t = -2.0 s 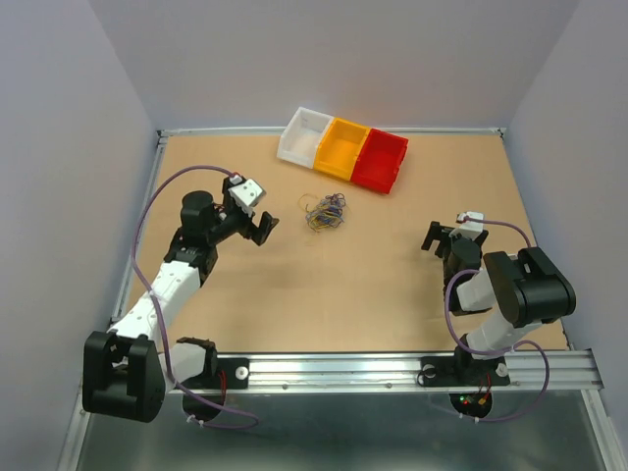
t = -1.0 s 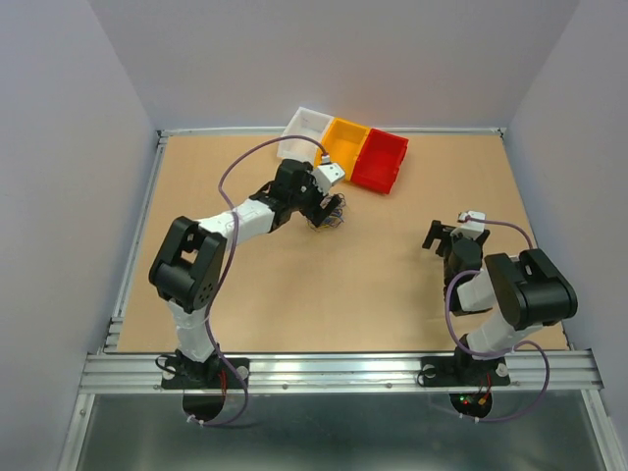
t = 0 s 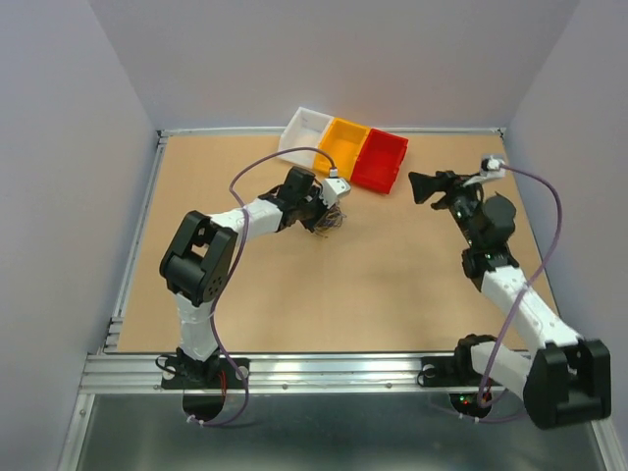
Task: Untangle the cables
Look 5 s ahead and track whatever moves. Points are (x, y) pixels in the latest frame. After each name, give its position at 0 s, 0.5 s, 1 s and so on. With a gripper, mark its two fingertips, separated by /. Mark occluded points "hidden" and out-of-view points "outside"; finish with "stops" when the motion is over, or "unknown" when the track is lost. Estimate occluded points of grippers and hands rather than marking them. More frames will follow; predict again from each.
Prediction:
tangled cable bundle: (328, 218) (332, 229) (331, 229) (331, 223) (334, 209) (323, 218) (316, 223) (313, 225) (315, 231) (318, 236) (322, 238)
thin yellow cable: (326, 220) (331, 232) (329, 233) (326, 226) (330, 210) (320, 220) (312, 228) (309, 230) (312, 235) (316, 240) (320, 241)
robot's left gripper: (325, 221)/(325, 221) (329, 228)/(329, 228) (330, 228)/(330, 228) (322, 220)/(322, 220) (291, 190)/(291, 190) (307, 202)/(307, 202) (311, 206)/(311, 206) (306, 206)/(306, 206) (297, 196)/(312, 215) (315, 211)/(323, 230) (324, 226)/(324, 226)
robot's right gripper: (408, 173)/(431, 172) (359, 214)/(375, 212) (335, 230)/(348, 223) (345, 220)/(345, 220) (378, 211)/(378, 211) (357, 226)/(376, 218) (333, 229)/(350, 218) (323, 222)/(323, 222) (329, 222)/(329, 222) (324, 230)/(324, 230) (332, 232)/(332, 232)

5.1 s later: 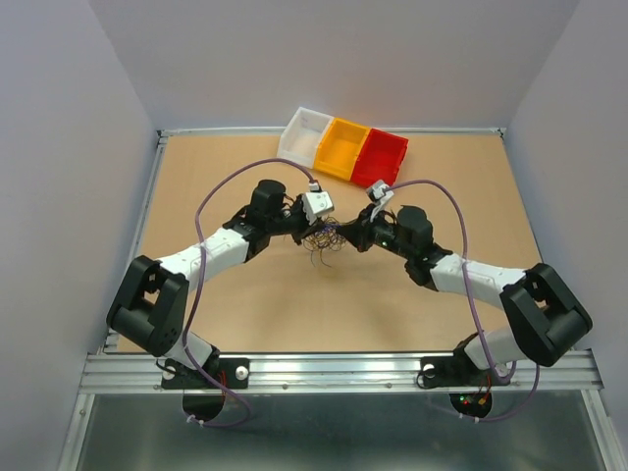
tangled cable bundle: (323, 237) (333, 217) (289, 207) (318, 222) (308, 216) (299, 206) (305, 189) (315, 201) (321, 226) (324, 239) (329, 250)
thin yellow cable: (321, 240) (330, 221) (293, 208) (316, 223) (305, 218) (292, 211) (304, 195) (316, 205) (320, 227) (322, 244) (325, 254)
robot's left gripper: (323, 224)/(323, 224) (307, 202)/(307, 202) (293, 195)/(293, 195) (309, 205)/(309, 205) (312, 206)/(312, 206) (308, 179)/(308, 179) (291, 160)/(291, 160) (293, 184)/(293, 184) (313, 201)/(313, 201) (324, 217)/(324, 217) (332, 229)/(332, 229)
robot's right gripper: (336, 230)/(336, 230) (371, 214)/(371, 214) (388, 213)/(409, 216) (328, 235)/(347, 222) (308, 226)/(317, 217) (307, 205)/(307, 205) (327, 195)/(334, 194) (355, 207)/(366, 206) (343, 257)/(359, 238) (337, 262)/(352, 243) (334, 237)/(348, 225)

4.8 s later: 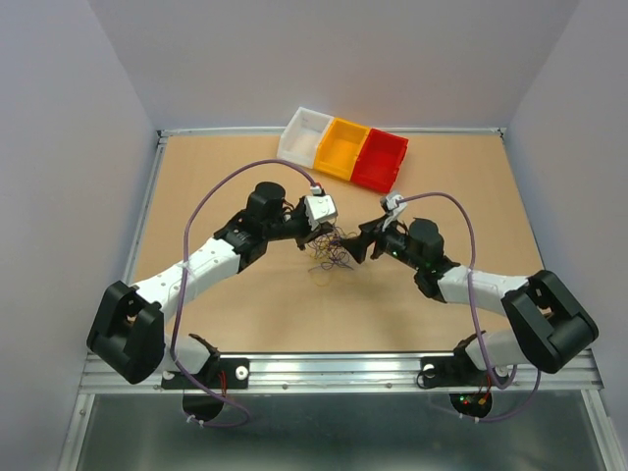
tangled cable bundle: (331, 248) (327, 252) (327, 244) (332, 223) (335, 212) (332, 211) (313, 195) (320, 212) (327, 230) (323, 224) (324, 203)
thin yellow cable: (327, 252) (322, 256) (323, 249) (328, 229) (331, 217) (327, 211) (310, 191) (317, 211) (324, 225) (320, 218) (316, 193)
robot's left gripper: (332, 228)/(332, 228) (332, 230)/(332, 230) (317, 209)/(330, 236) (306, 193)/(324, 219) (326, 206)/(331, 214) (319, 202)/(319, 202) (280, 180)/(280, 180) (303, 198)/(303, 198) (320, 213)/(320, 213) (321, 210)/(321, 210) (304, 172)/(304, 172)
robot's right gripper: (339, 241)/(355, 227) (327, 245)/(335, 233) (331, 231)/(331, 231) (341, 208)/(341, 208) (337, 206)/(337, 206) (353, 205)/(353, 205) (419, 213)/(428, 216) (379, 221)/(409, 219) (328, 240)/(348, 222) (317, 225)/(321, 222) (335, 200)/(335, 200)

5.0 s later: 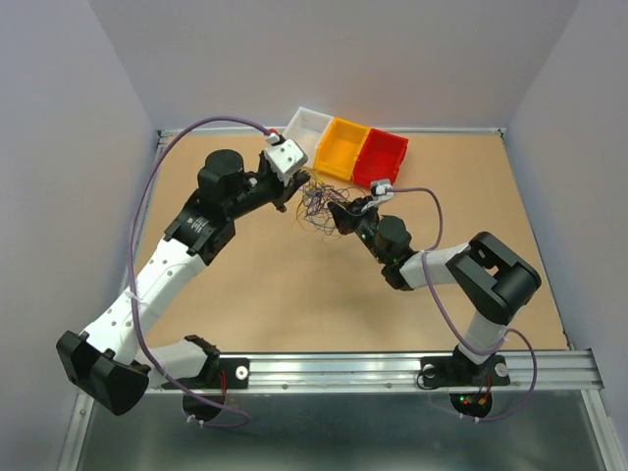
tangled cable bundle: (322, 203) (346, 202) (363, 204) (343, 214) (323, 224) (307, 232) (306, 234) (306, 234) (304, 233) (305, 239) (305, 240)
thin yellow cable: (315, 193) (326, 186) (336, 191) (324, 204) (313, 217) (306, 228) (323, 222) (342, 200) (337, 189) (322, 159) (313, 139)
robot's left gripper: (308, 174)/(308, 174) (271, 160)/(271, 160) (251, 163)/(251, 163) (182, 144)/(182, 144) (210, 150)/(210, 150) (246, 164)/(271, 182) (308, 194)/(324, 222) (333, 194)/(341, 215) (335, 198)/(335, 198) (317, 116)/(317, 116) (313, 89)/(313, 89)
robot's right gripper: (331, 203)/(332, 203) (371, 201)/(376, 203) (397, 202)/(415, 212) (435, 216)/(453, 233) (410, 222)/(433, 230) (391, 233)/(398, 232) (383, 205)/(383, 205) (376, 157)/(376, 157) (384, 142)/(384, 142) (348, 205)/(362, 194) (314, 234)/(323, 213)

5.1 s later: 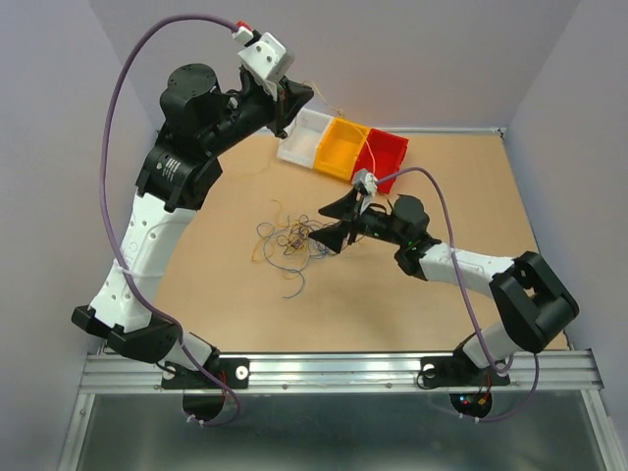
thin yellow cable: (312, 135) (307, 158) (307, 167) (306, 175) (309, 185) (313, 190) (316, 191) (317, 195) (325, 194) (335, 192) (349, 184)
robot's left gripper: (313, 90)/(313, 90) (312, 91)/(312, 91) (325, 117)/(325, 117) (325, 122)/(325, 122) (297, 144)/(297, 144) (306, 180)/(306, 180) (307, 185)/(307, 185) (310, 186)/(310, 186) (311, 186)/(311, 186) (301, 182)/(318, 196) (289, 172)/(313, 189)
robot's right gripper: (308, 231)/(317, 210) (301, 215)/(314, 192) (289, 190)/(302, 166) (286, 177)/(286, 177) (313, 223)/(313, 223) (319, 200)/(319, 200) (316, 192)/(316, 192) (315, 204)/(318, 201) (316, 198)/(319, 196) (325, 184)/(325, 184) (356, 150)/(356, 150)

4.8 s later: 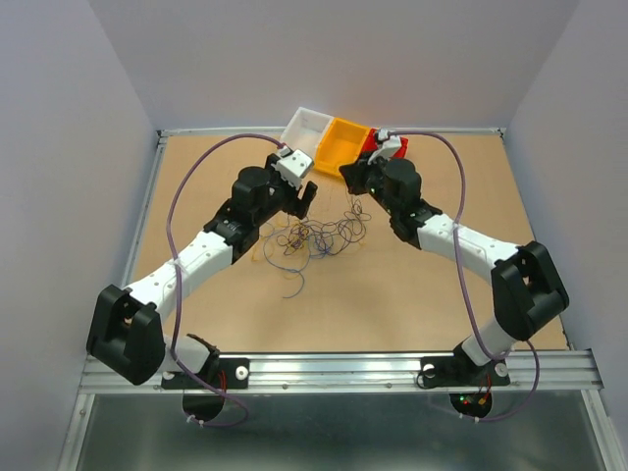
thin yellow cable: (341, 190) (361, 174) (372, 164) (370, 166) (371, 168) (375, 166) stops
robot's right gripper: (341, 166)/(341, 166) (368, 132)/(368, 132) (388, 126)/(388, 126) (392, 129)/(392, 129) (382, 158)/(382, 158) (381, 144)/(391, 148) (382, 132)/(400, 138) (374, 140)/(391, 146) (389, 153)/(389, 153) (383, 159)/(383, 159) (379, 164)/(379, 164)

